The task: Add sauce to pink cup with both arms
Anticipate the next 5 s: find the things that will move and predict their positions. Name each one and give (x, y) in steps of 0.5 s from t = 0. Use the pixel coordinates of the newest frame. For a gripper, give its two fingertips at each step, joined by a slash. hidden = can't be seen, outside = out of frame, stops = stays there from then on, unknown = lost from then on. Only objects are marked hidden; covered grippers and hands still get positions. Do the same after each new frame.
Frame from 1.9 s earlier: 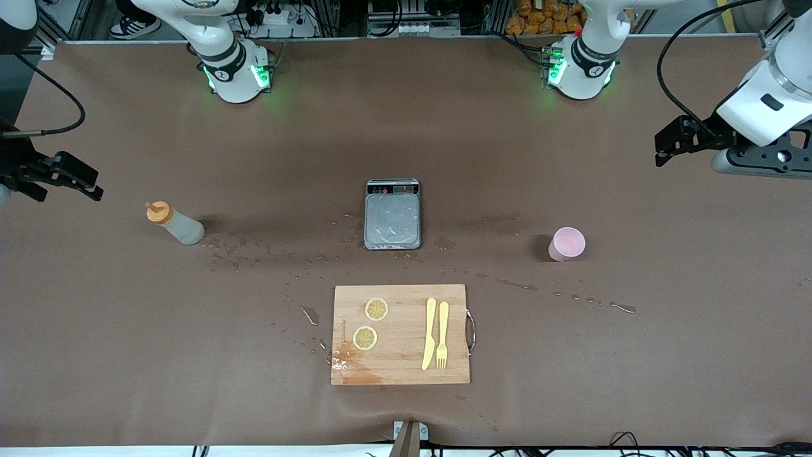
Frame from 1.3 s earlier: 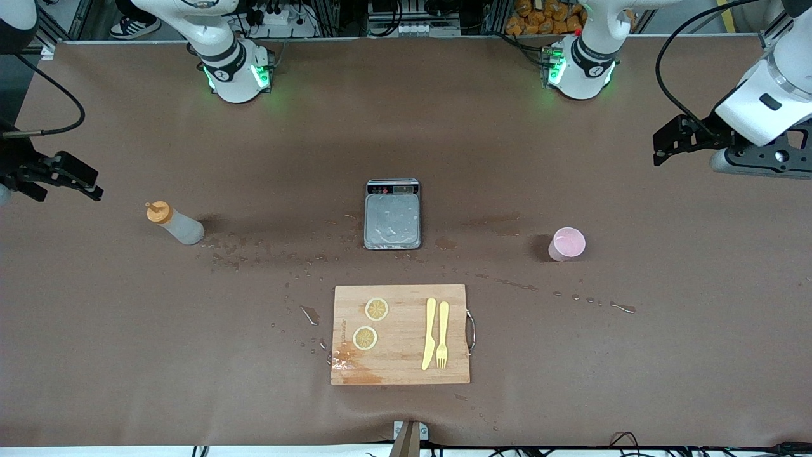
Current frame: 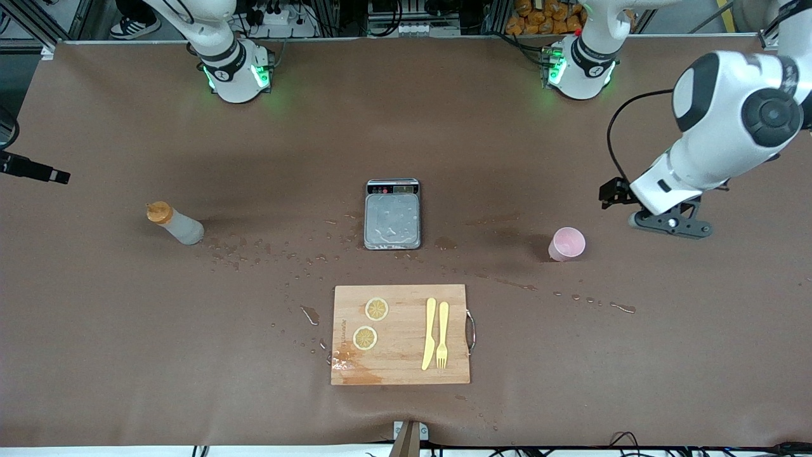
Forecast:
pink cup: (566, 244) (566, 244) (566, 244) (566, 242) (569, 241) (585, 251) (559, 247) (491, 232) hidden hidden hidden
robot's left gripper: (605, 206)/(647, 214) (580, 231)/(618, 242) (570, 237)/(604, 251) (568, 238)/(591, 248) (579, 247)/(581, 247) (600, 258)/(601, 259) (588, 257)/(590, 257) (504, 235)/(506, 235) (430, 224)/(431, 223) (401, 215)/(402, 215) (397, 211)/(399, 211)
robot's right gripper: (34, 168)/(68, 178) (56, 168)/(79, 188) (71, 174)/(88, 199) (89, 180)/(100, 210) (108, 185)/(110, 216) (129, 191)/(125, 222) (157, 202)/(152, 233) (168, 203)/(163, 234) (176, 207)/(172, 238) (184, 210)/(181, 238) (186, 217)/(185, 232)

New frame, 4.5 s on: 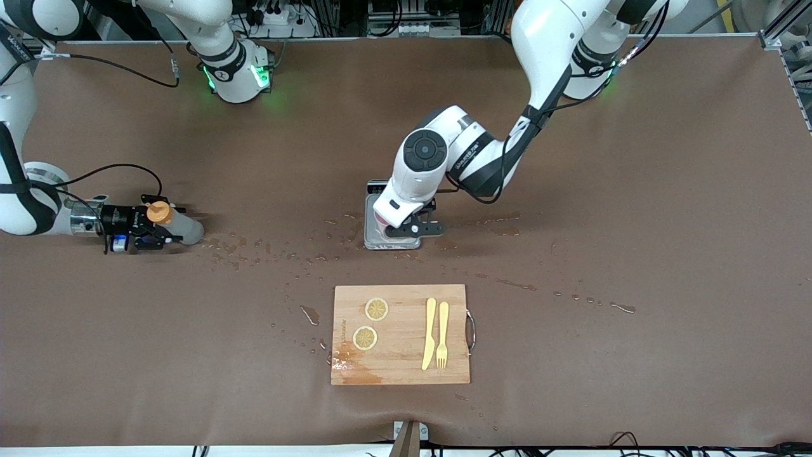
sauce bottle with orange cap: (176, 223) (173, 224) (170, 225) (166, 226) (163, 226) (183, 224) (222, 221) (261, 210) (294, 205) (327, 201) (341, 203)
robot's left gripper: (401, 215)/(402, 215) (397, 211)/(399, 211) (382, 215)/(404, 214) (388, 228)/(427, 227) (483, 252)/(526, 251) (581, 235)/(629, 232) (651, 186)/(704, 189) (663, 160)/(717, 167) (669, 155)/(724, 162) (671, 148)/(727, 155) (650, 144)/(706, 152)
robot's right gripper: (185, 211)/(182, 237) (186, 217)/(184, 232) (180, 220)/(179, 236) (173, 219)/(173, 235) (172, 218)/(173, 236) (189, 215)/(191, 234) (223, 211)/(223, 231) (257, 199)/(255, 219) (290, 188)/(286, 207) (304, 186)/(300, 203) (313, 188)/(310, 205)

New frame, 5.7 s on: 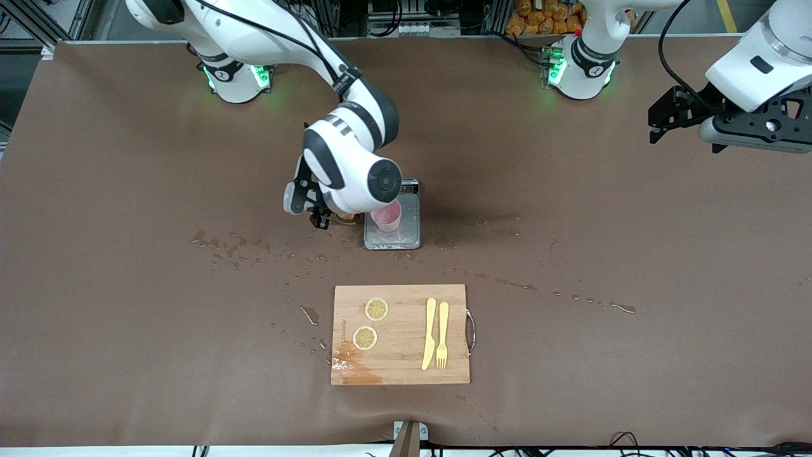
sauce bottle with orange cap: (348, 207) (314, 213) (271, 206) (203, 202) (167, 203) (165, 207) (179, 210) stops
robot's right gripper: (313, 194)/(310, 209) (299, 203)/(296, 219) (265, 197)/(263, 214) (205, 194)/(206, 212) (173, 196)/(176, 212) (175, 201)/(178, 215) (188, 203)/(190, 216) (175, 200)/(179, 230) (121, 204)/(130, 234) (104, 206)/(125, 233) (123, 200)/(154, 221)

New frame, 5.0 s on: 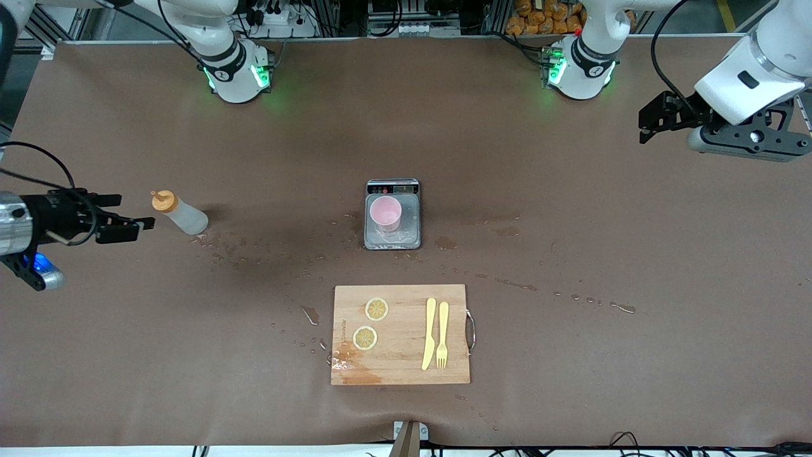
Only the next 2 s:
robot's right gripper: (121, 200)/(151, 221) (87, 202)/(130, 210) (80, 193)/(131, 192) (50, 201)/(104, 197) (48, 202)/(104, 199)

